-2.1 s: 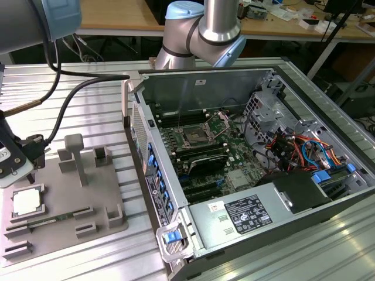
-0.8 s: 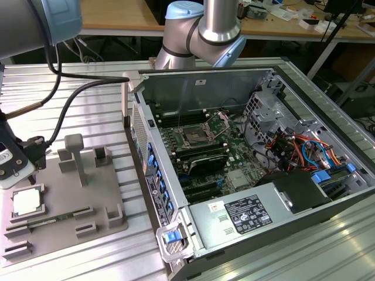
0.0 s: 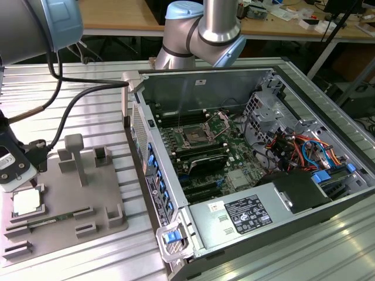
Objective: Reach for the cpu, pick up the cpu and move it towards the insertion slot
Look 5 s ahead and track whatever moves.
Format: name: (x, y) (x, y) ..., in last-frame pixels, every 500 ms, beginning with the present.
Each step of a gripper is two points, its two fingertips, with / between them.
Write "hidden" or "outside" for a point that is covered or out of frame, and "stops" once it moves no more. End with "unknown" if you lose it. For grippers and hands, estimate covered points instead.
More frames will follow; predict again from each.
gripper: (35, 182)/outside (36, 184)/(1, 192) (38, 187)/(4, 196) (43, 194)/(10, 202) (44, 195)/(11, 203) (44, 194)/(11, 202) (43, 194)/(10, 202) (43, 193)/(10, 202) (44, 194)/(11, 202) (44, 197)/(11, 205) (44, 198)/(11, 205)

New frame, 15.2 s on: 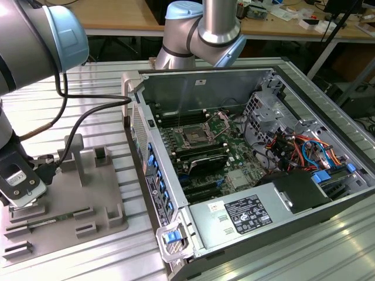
square silver CPU: (23, 196) (23, 196) (22, 195) (21, 194) (21, 194) (21, 193) (20, 192) stops
gripper: (39, 193)/(12, 200) (39, 192)/(12, 199) (39, 192)/(11, 198) (38, 191)/(10, 198) (38, 190)/(10, 197) (37, 190)/(9, 196) (37, 189)/(9, 196) stops

